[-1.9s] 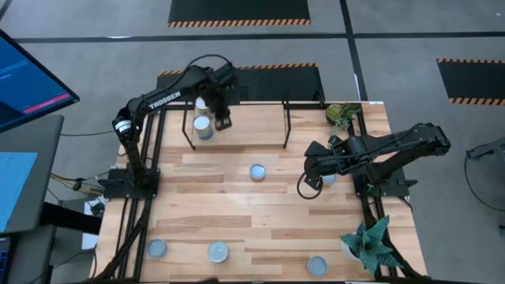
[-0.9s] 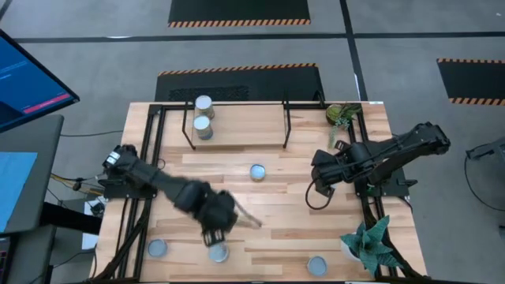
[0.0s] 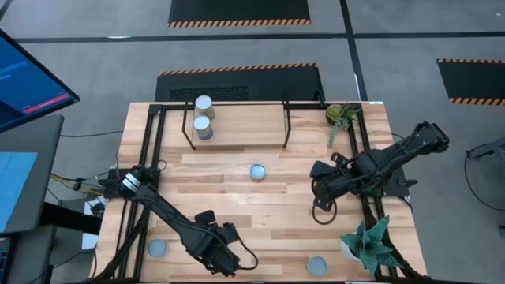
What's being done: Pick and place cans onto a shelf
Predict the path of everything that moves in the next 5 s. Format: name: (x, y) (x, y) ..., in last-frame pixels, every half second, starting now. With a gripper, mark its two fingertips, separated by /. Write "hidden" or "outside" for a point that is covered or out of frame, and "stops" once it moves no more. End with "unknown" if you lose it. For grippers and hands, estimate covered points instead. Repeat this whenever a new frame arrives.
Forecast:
robot's left gripper: (215, 236)/(218, 245) (218, 235)/(220, 243) (226, 226)/(226, 226) (229, 213)/(229, 213) (229, 217)/(229, 217) (229, 220)/(229, 220) (227, 218)/(227, 219) (229, 219)/(230, 227) (231, 215)/(234, 226) (230, 215)/(233, 225) (230, 217)/(232, 223)

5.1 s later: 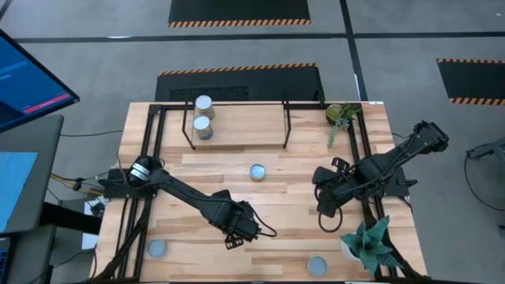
robot's left gripper: (230, 219)/(231, 221) (233, 216)/(233, 216) (238, 196)/(238, 196) (242, 156)/(242, 156) (233, 133)/(233, 133) (227, 129)/(227, 129) (228, 130)/(228, 130) (227, 130)/(227, 130) (227, 124)/(229, 129) (229, 166)/(230, 172) (169, 224)/(173, 229)

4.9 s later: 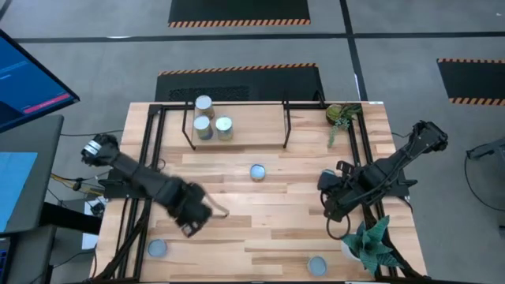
short silver can: (157, 248) (157, 248) (157, 248) (161, 244) hidden hidden hidden hidden (222, 192) stops
pale-labelled can: (317, 266) (317, 266) (317, 266) (317, 266) (317, 266) (317, 266) (316, 264) (308, 256) (300, 247) (292, 230) (285, 206)
robot's left gripper: (180, 214)/(183, 219) (153, 248)/(154, 248) (157, 247)/(157, 247) (158, 245)/(158, 245) (192, 219)/(192, 219) (233, 192)/(233, 192) (226, 214)/(226, 214) (217, 222)/(217, 222) (217, 222)/(217, 222) (217, 221)/(217, 221) (215, 202)/(215, 202)
robot's right gripper: (325, 193)/(326, 192) (325, 194)/(325, 192) (325, 194)/(326, 193) (326, 195)/(326, 193) (326, 195)/(326, 193) (326, 195)/(326, 193) (322, 230)/(322, 228) (320, 264)/(320, 263) (312, 259)/(312, 258) (284, 211)/(284, 210) (281, 181)/(281, 181)

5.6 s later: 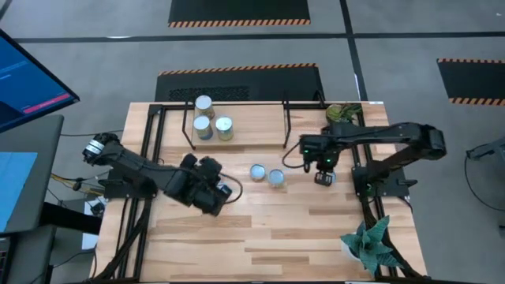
orange striped can: (327, 178) (327, 178) (327, 178) (327, 178) (321, 175) (295, 156) (266, 122) (249, 112) (245, 123) (246, 130) (246, 130)
robot's left gripper: (219, 170)/(219, 170) (231, 158)/(231, 158) (225, 158)/(225, 158) (225, 156)/(225, 156) (224, 157)/(224, 157) (212, 153)/(212, 153) stops
robot's right gripper: (321, 172)/(321, 171) (329, 171)/(329, 171) (326, 172)/(329, 169) (329, 175)/(335, 169) (327, 173)/(328, 172) (303, 158)/(304, 158) (273, 113)/(273, 113) (254, 104)/(254, 104) (250, 122)/(251, 122) stops

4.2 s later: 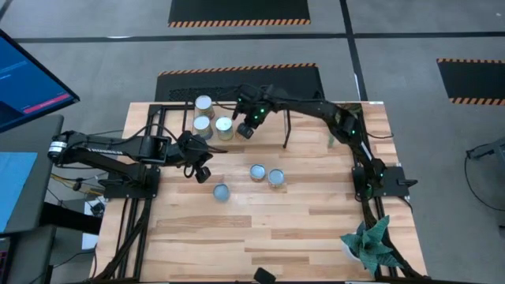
pale-labelled can: (275, 178) (275, 178) (275, 178) (275, 178) (275, 178) (275, 178) (275, 178) (273, 175) (270, 170) (248, 112) (243, 93)
robot's right gripper: (248, 126)/(248, 126) (249, 125)/(250, 125) (249, 125)/(251, 124) (249, 125)/(252, 121) (254, 127)/(257, 121) (269, 164)/(269, 158) (275, 173)/(276, 167) (274, 174)/(275, 169) (271, 164)/(271, 164) (250, 100)/(250, 100) (249, 87)/(249, 87)

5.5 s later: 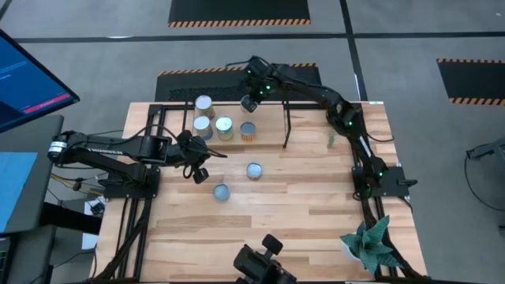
robot's left gripper: (210, 156)/(210, 156) (210, 156)/(210, 156) (210, 156)/(210, 156) (210, 156)/(210, 156) (210, 156)/(210, 156) (210, 156)/(210, 156) (210, 156)/(210, 156) (210, 156)/(210, 156) (230, 153)/(230, 153) (265, 116)/(265, 116) (268, 108)/(268, 108)
robot's right gripper: (252, 99)/(252, 99) (251, 105)/(251, 105) (253, 106)/(253, 106) (252, 107)/(254, 105) (252, 102)/(254, 99) (261, 114)/(263, 111) (258, 115)/(260, 111) (260, 111)/(262, 107) (293, 126)/(295, 121) (321, 127)/(324, 123) (330, 145)/(333, 141)

